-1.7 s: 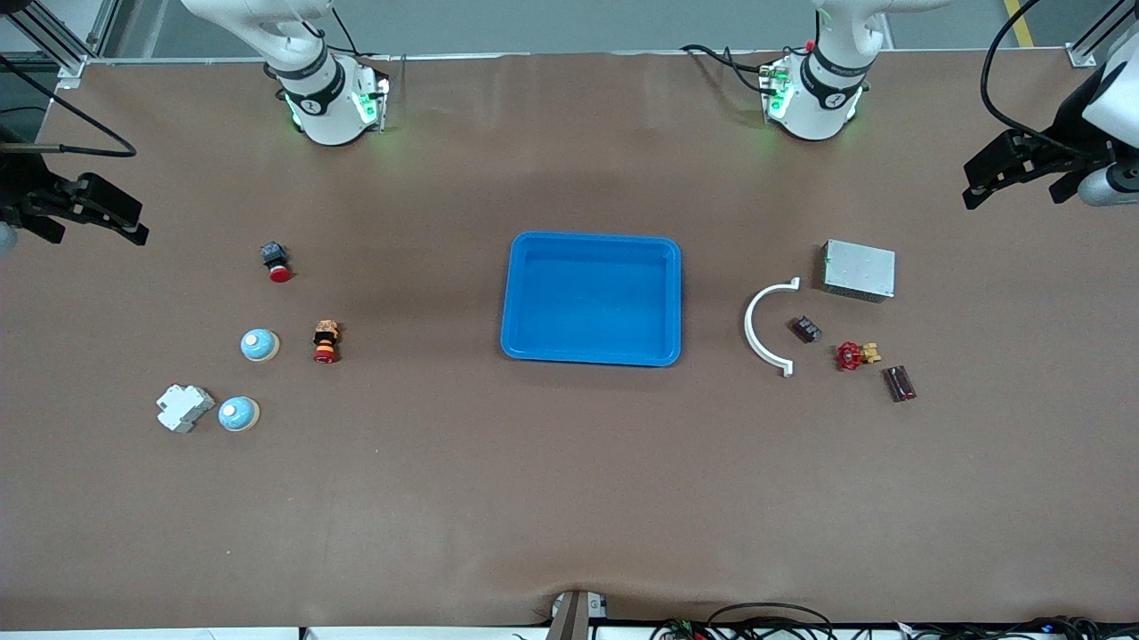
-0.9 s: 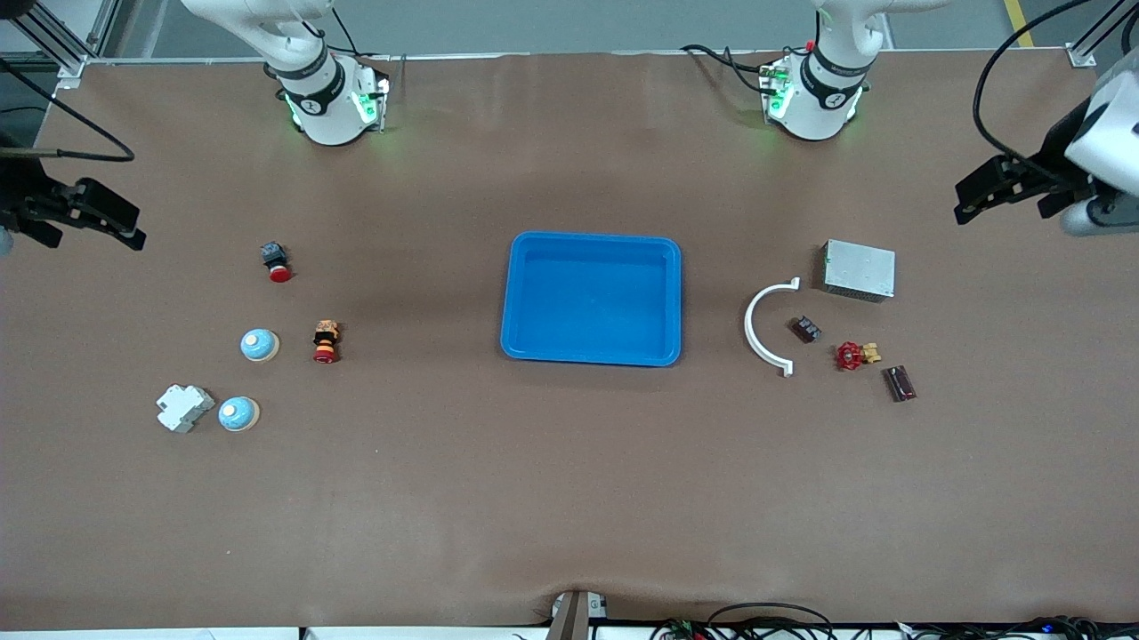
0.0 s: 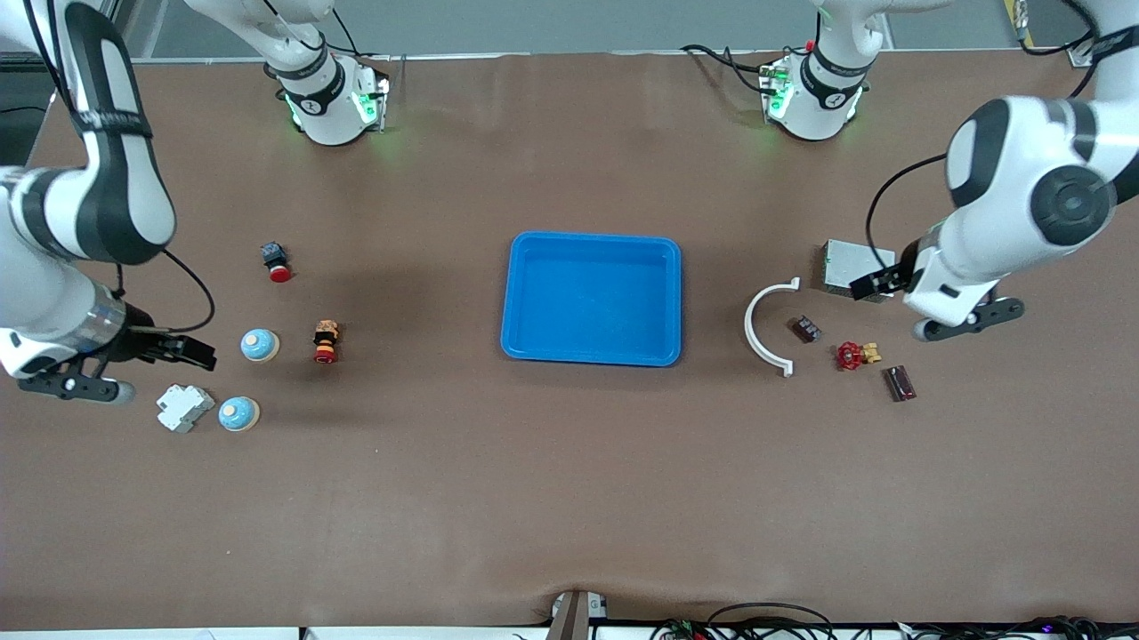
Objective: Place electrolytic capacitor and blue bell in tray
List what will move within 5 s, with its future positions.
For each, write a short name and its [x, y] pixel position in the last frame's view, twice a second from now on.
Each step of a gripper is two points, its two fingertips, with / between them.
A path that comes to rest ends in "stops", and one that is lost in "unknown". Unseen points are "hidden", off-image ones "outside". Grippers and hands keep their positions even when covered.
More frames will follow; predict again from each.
blue bell: [239, 414] [239, 414] [239, 414] [239, 414] [239, 414] [239, 414] [243, 413] [273, 388] [351, 325] [455, 268] [513, 257]
black electrolytic capacitor: [804, 329] [804, 329] [804, 329] [804, 329] [805, 330] [807, 334] [807, 333] [746, 319] [695, 306] [660, 295] [644, 290]
robot's left gripper: [858, 294]/[912, 278] [820, 317]/[864, 297] [800, 330]/[836, 303] [792, 345]/[819, 313] [794, 345]/[816, 317] [801, 344]/[810, 332] [802, 340]/[813, 327] [743, 326]/[754, 312] [694, 310]/[704, 296] [662, 292]/[671, 278] [645, 286]/[652, 272]
robot's right gripper: [158, 359]/[212, 366] [184, 382]/[232, 389] [197, 395]/[243, 403] [205, 403]/[249, 411] [209, 408]/[253, 416] [215, 412]/[253, 419] [223, 415]/[252, 420] [242, 392]/[272, 401] [326, 324]/[358, 340] [447, 250]/[476, 272] [497, 243]/[521, 266]

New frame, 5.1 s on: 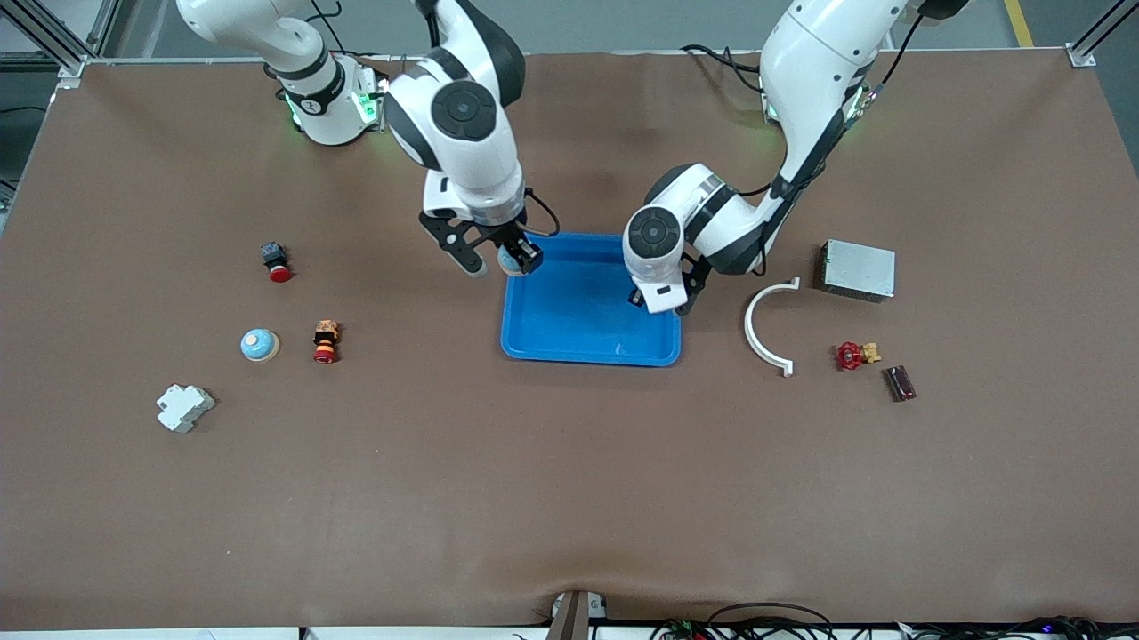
blue bell: [518, 258] [543, 270] [548, 274] [553, 279] stops
dark brown electrolytic capacitor: [899, 382] [899, 382] [899, 382] [899, 382] [899, 382] [901, 387] [903, 391] [880, 389] [829, 381] [741, 366] [657, 336]
robot's left gripper: [645, 288]/[652, 273] [644, 319]/[661, 278] [738, 365]/[758, 320] [872, 387]/[900, 347] [885, 391]/[917, 360] [888, 383]/[907, 367] [892, 384]/[904, 373] [861, 382]/[874, 370] [816, 381]/[827, 367] [727, 367]/[737, 353] [652, 339]/[661, 324]
robot's right gripper: [502, 245]/[525, 267] [528, 258]/[548, 279] [529, 265]/[548, 287] [538, 271]/[556, 292] [543, 272]/[560, 293] [548, 271]/[565, 292] [549, 268]/[568, 295] [547, 264]/[572, 296] [509, 264]/[544, 295] [377, 301]/[427, 323] [236, 330]/[291, 341]

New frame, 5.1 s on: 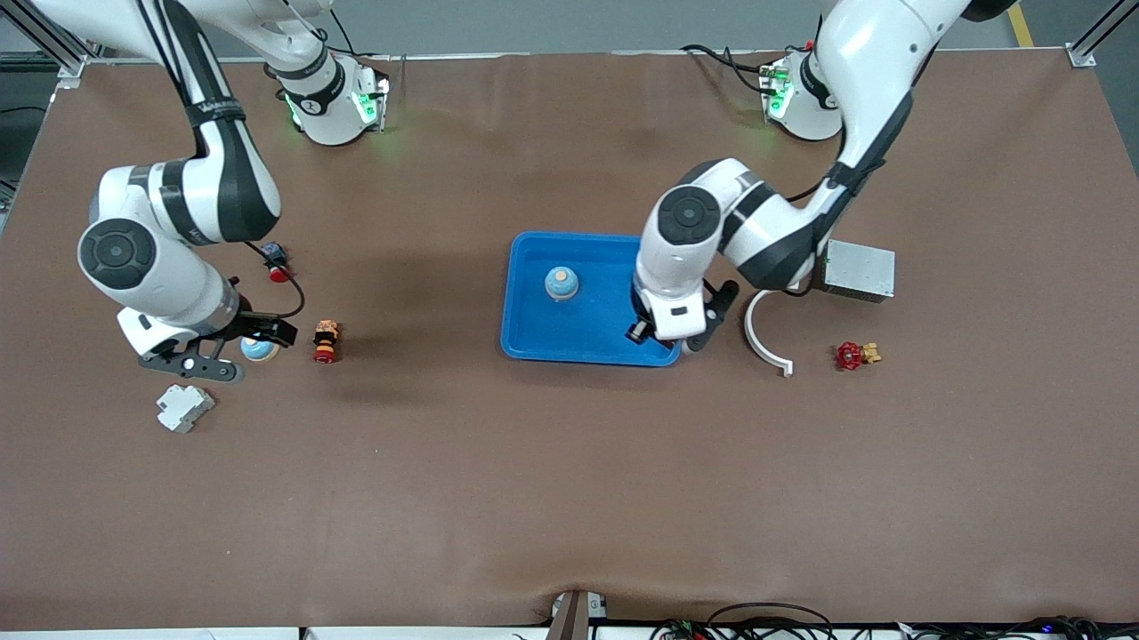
blue bell: [260, 345] [260, 345] [260, 345] [260, 345] [260, 345] [260, 345] [260, 345] [260, 345] [261, 346] [270, 344] [318, 331]
robot's left gripper: [644, 334]/[653, 320] [632, 326]/[639, 311] [627, 320]/[634, 305] [649, 349]/[669, 308] [746, 380]/[779, 335] [853, 359]/[902, 321] [917, 336]/[975, 302] [947, 312]/[1014, 285] [976, 281]/[1054, 264] [1001, 226]/[1082, 217] [993, 220]/[1073, 213]
robot's right gripper: [230, 332]/[284, 341] [204, 335]/[255, 339] [189, 327]/[236, 331] [202, 329]/[247, 334] [218, 335]/[261, 340] [227, 339]/[269, 344] [231, 340]/[273, 345] [237, 341]/[279, 346] [240, 342]/[278, 347] [248, 345]/[277, 348] [286, 327]/[315, 335]

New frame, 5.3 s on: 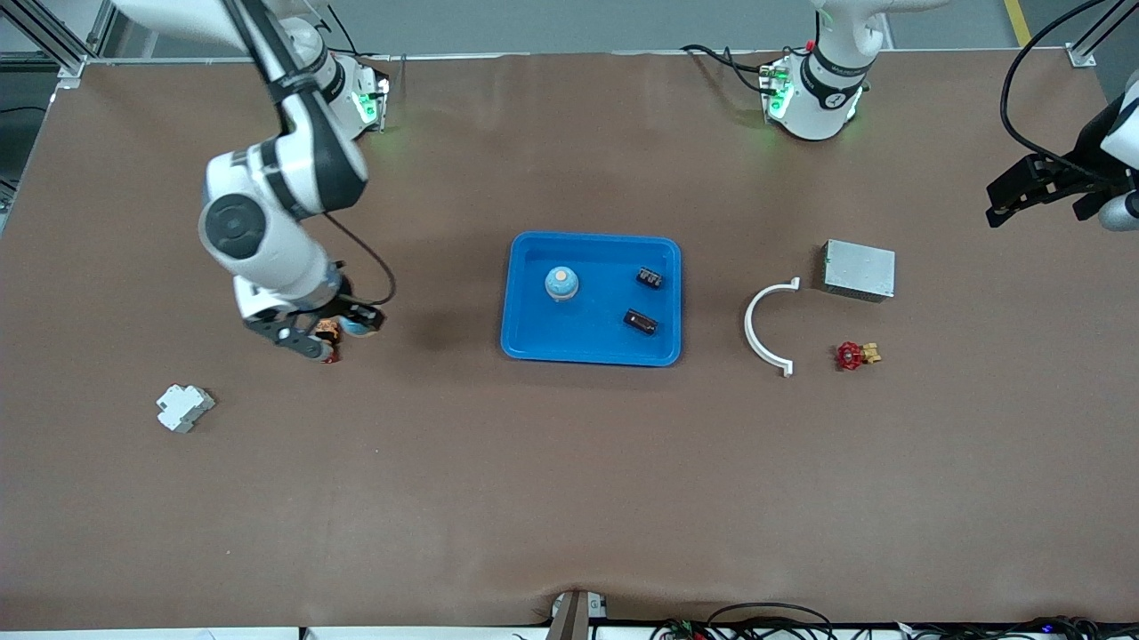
blue bell: [359, 320] [454, 303] [501, 304] [532, 312] [552, 318] [554, 323] stops
robot's right gripper: [341, 311]/[371, 324] [445, 290]/[472, 310] [517, 287]/[538, 310] [538, 295]/[558, 318] [541, 304]/[561, 327] [543, 310]/[562, 333] [543, 314]/[562, 336] [545, 315]/[563, 337] stops

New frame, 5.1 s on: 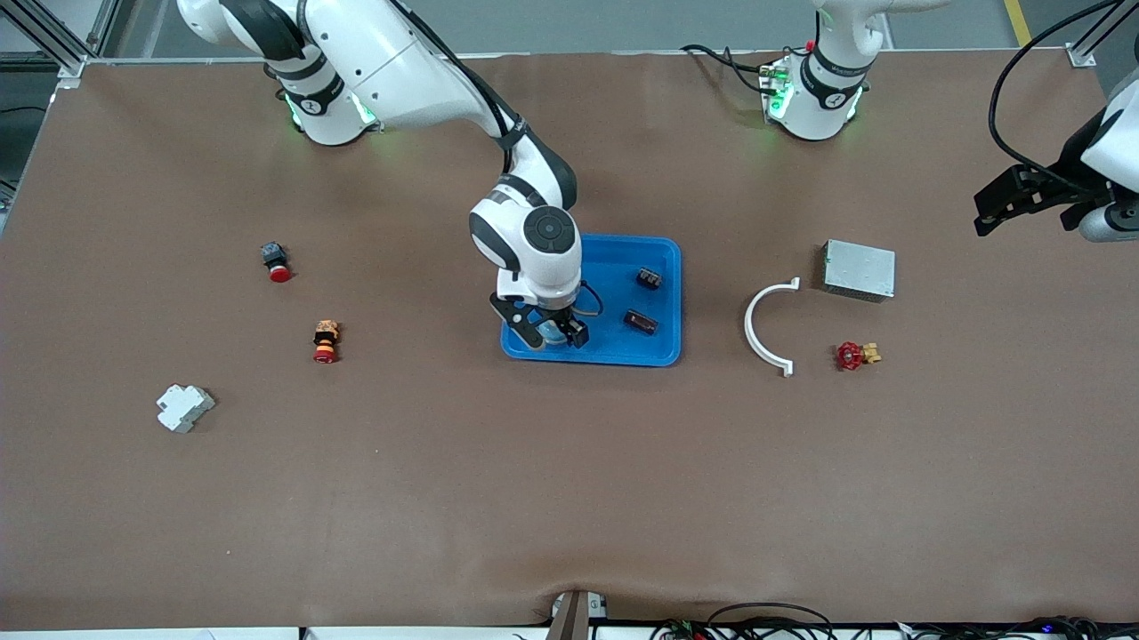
robot's right gripper: [541, 309]/[570, 340] [535, 308]/[568, 340] [434, 332]/[481, 354] [272, 378]/[331, 385] [161, 375]/[226, 379] [97, 347]/[168, 352] [73, 334]/[144, 339] [48, 322]/[123, 327] [48, 307]/[122, 312] [40, 289]/[115, 295] [56, 261]/[127, 266]

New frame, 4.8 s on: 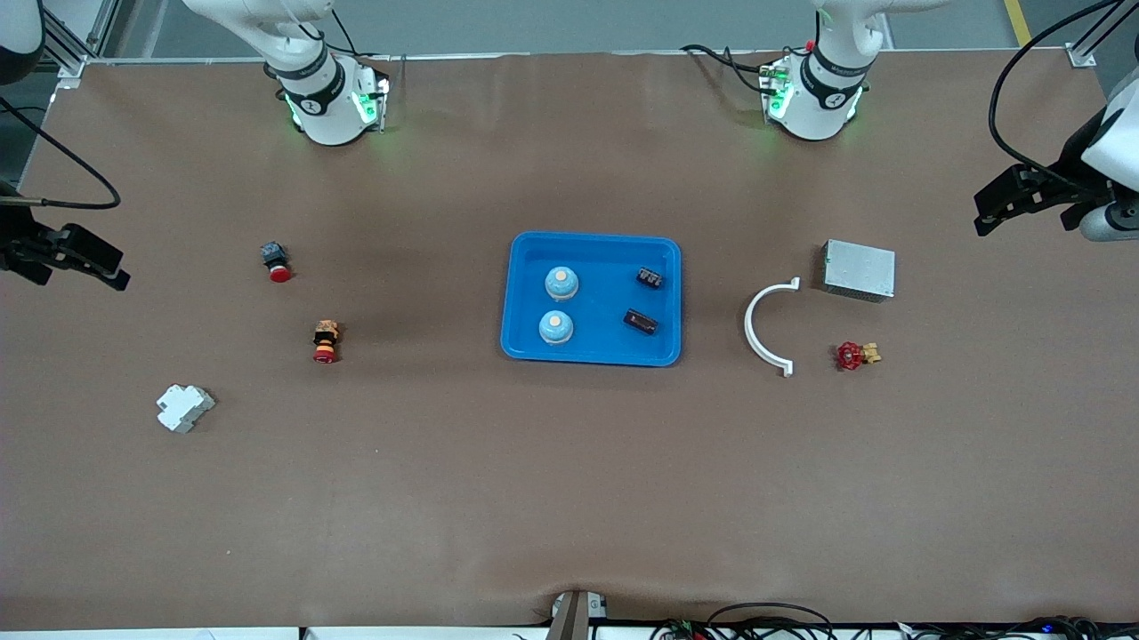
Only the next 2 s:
robot's right gripper: [53, 279]/[125, 284] [50, 237]/[123, 242] [47, 222]/[120, 227] stops

